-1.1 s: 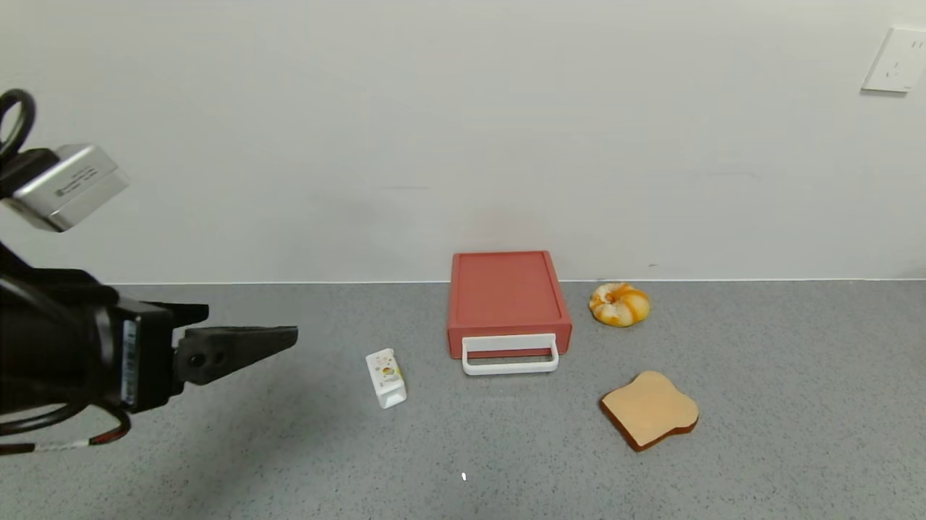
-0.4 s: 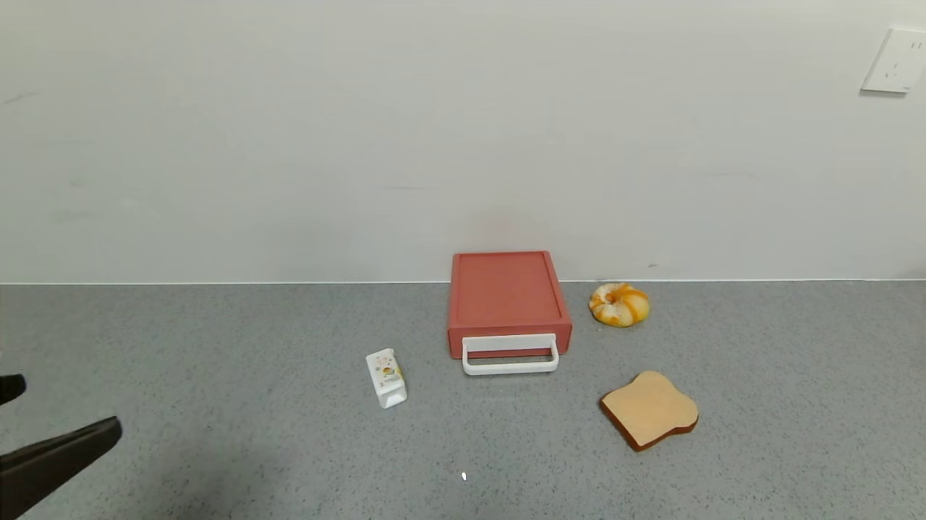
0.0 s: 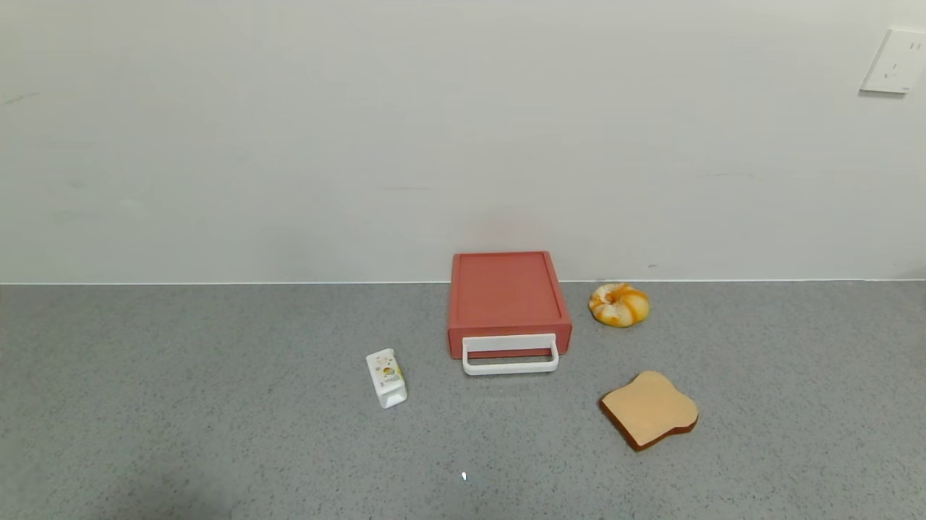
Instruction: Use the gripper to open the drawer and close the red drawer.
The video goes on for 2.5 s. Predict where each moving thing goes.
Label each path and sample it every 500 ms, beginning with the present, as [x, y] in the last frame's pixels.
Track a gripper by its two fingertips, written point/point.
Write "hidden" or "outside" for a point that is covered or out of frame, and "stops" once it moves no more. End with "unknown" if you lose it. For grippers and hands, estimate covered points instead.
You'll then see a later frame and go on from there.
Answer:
robot's left gripper: outside/[19, 475] outside outside outside outside outside

